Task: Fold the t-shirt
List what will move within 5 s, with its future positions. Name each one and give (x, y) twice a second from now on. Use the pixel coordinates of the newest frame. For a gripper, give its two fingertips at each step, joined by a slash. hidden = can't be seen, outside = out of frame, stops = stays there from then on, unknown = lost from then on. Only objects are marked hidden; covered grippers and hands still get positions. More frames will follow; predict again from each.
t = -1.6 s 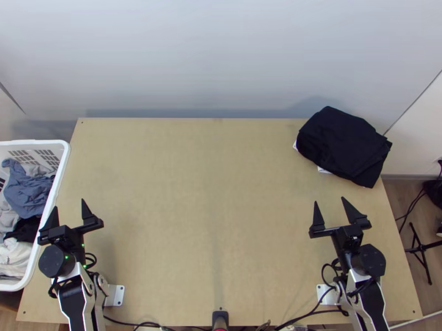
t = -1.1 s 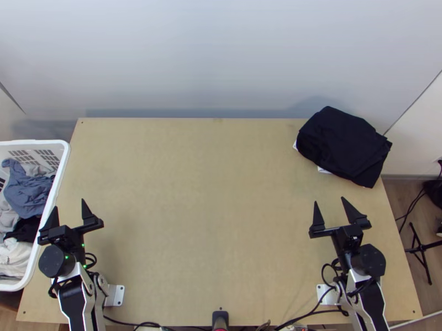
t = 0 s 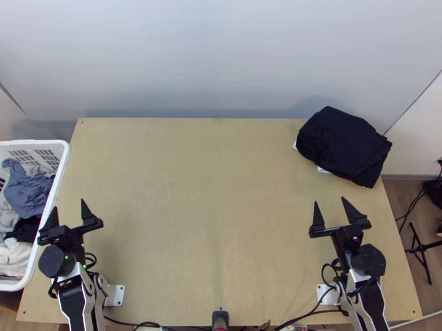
white printed t-shirt: (12, 254) (12, 254) (12, 254) (12, 254) (12, 254) (12, 254) (12, 239) (34, 205) (90, 142) (176, 177) (191, 182)
black garment: (22, 230) (22, 230) (22, 230) (22, 230) (22, 230) (22, 230) (14, 209) (11, 202) (14, 214) stops
robot's left gripper: (63, 208)/(90, 201) (42, 196)/(71, 187) outside/(15, 168) outside/(1, 221) outside/(17, 240) (2, 256)/(21, 246) outside outside (52, 118)/(52, 118) (155, 157)/(156, 157) (204, 167)/(204, 168)

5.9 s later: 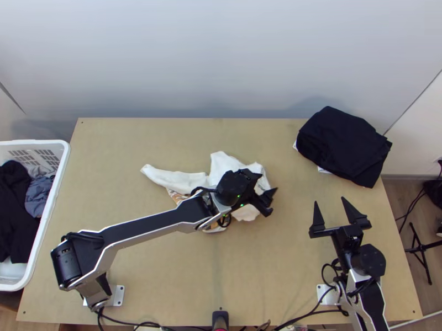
robot's left gripper: (262, 175)/(279, 189) (223, 136)/(247, 147) (129, 117)/(154, 117) (74, 153)/(102, 148) (64, 187)/(92, 179) (69, 192)/(96, 185) (81, 192)/(108, 187) (84, 191)/(111, 187) (85, 186)/(111, 182) stops
robot's right gripper: (313, 202)/(341, 197) (313, 202)/(341, 197) (313, 202)/(341, 197) (313, 202)/(341, 197) (310, 202)/(338, 197) (310, 202)/(338, 195) (283, 191)/(310, 172) (214, 190)/(235, 170) (198, 188)/(221, 174) (204, 189)/(219, 169) (209, 187)/(218, 168)

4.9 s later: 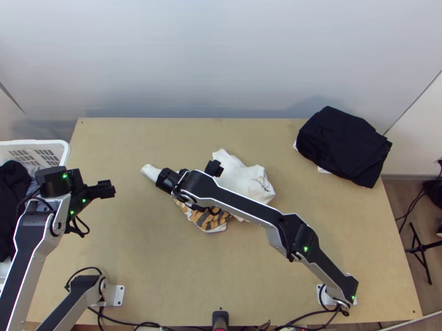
white printed t-shirt: (218, 191) (218, 191) (219, 191) (220, 190) (223, 188) (230, 189) (239, 193) (240, 196) (242, 199) (237, 195) (228, 209)
robot's left gripper: (84, 186)/(110, 182) (84, 186)/(110, 182) (85, 187)/(111, 183) (85, 188)/(111, 184) (91, 188)/(117, 185) (110, 185)/(134, 186) (136, 174)/(160, 177) (160, 170)/(182, 176) (179, 179)/(181, 180) (167, 163)/(167, 163) (167, 235)/(167, 235)
robot's right gripper: (207, 188)/(217, 168) (215, 180)/(223, 166) (224, 178)/(226, 174) (233, 163)/(234, 163) (276, 139)/(276, 138) (319, 154)/(319, 154) (332, 200)/(332, 200) (325, 222)/(325, 222) (324, 218)/(324, 218) (322, 213)/(322, 213) (321, 205)/(321, 205)

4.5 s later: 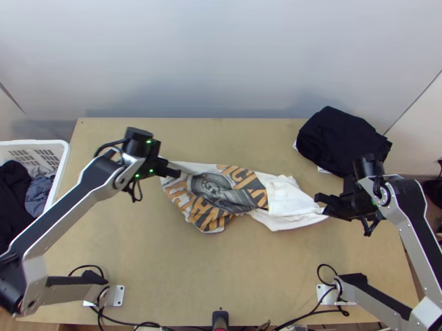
white printed t-shirt: (237, 195) (228, 209) (231, 224) (232, 229) (233, 230) (233, 230) (233, 230) (234, 227) (228, 204) (237, 158) (249, 143)
robot's left gripper: (167, 163)/(167, 163) (167, 235)/(167, 235) (184, 277)/(184, 277) (215, 273)/(218, 279) (218, 218)/(234, 234) (188, 201)/(202, 209) (186, 208)/(197, 213) (198, 215)/(198, 215) (187, 170)/(187, 170) (145, 101)/(145, 101) (128, 116)/(128, 116)
robot's right gripper: (322, 213)/(322, 213) (321, 205)/(321, 205) (319, 199)/(319, 199) (320, 199)/(320, 199) (321, 199)/(321, 199) (318, 199)/(318, 199) (317, 201)/(317, 201) (319, 191)/(319, 191) (323, 168)/(323, 168) (343, 107)/(343, 107) (351, 97)/(352, 97)

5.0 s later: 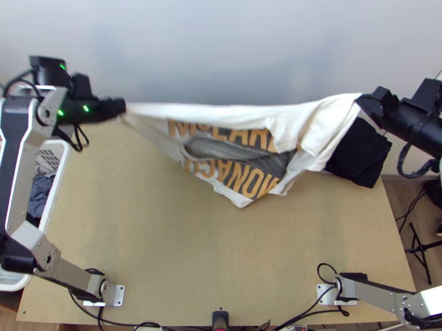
white printed t-shirt: (249, 143) (253, 170) (252, 182) (249, 185) (246, 187) (246, 187) (246, 187) (246, 187) (247, 186) (249, 168) (224, 110)
robot's left gripper: (128, 116)/(128, 116) (179, 212)/(179, 212) (205, 243)/(205, 243) (199, 221)/(216, 232) (185, 204)/(201, 203) (191, 208)/(199, 207) (192, 209)/(199, 208) (194, 211)/(200, 210) (198, 208)/(198, 208) (163, 139)/(163, 139) (97, 62)/(97, 62)
robot's right gripper: (351, 97)/(352, 97) (345, 121)/(345, 121) (341, 134)/(341, 134) (338, 140)/(338, 140) (334, 143)/(334, 143) (333, 145)/(334, 145) (334, 145)/(334, 145) (336, 146)/(336, 146) (337, 148)/(337, 148) (337, 126)/(338, 126) (349, 39)/(349, 39)

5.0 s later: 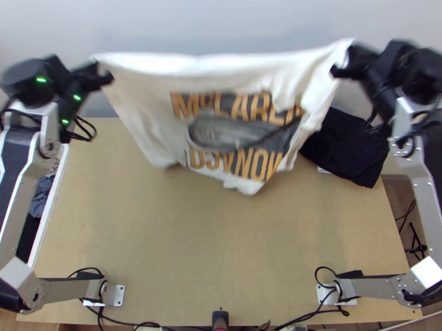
white printed t-shirt: (224, 110) (235, 66) (220, 176) (211, 234) (224, 217) (249, 86) (249, 97) (224, 168) (227, 203) (233, 208) (229, 204)
robot's left gripper: (97, 62)/(97, 62) outside outside (77, 169)/(77, 169) (116, 146)/(116, 146) (81, 48)/(81, 48) outside outside (93, 163)/(93, 163) (121, 160)/(121, 160) (133, 144)/(133, 144)
robot's right gripper: (349, 39)/(349, 39) outside outside (332, 154)/(332, 154) (323, 129)/(323, 129) (397, 23)/(398, 23) outside outside (344, 122)/(344, 122) (320, 132)/(320, 132) (304, 117)/(304, 117)

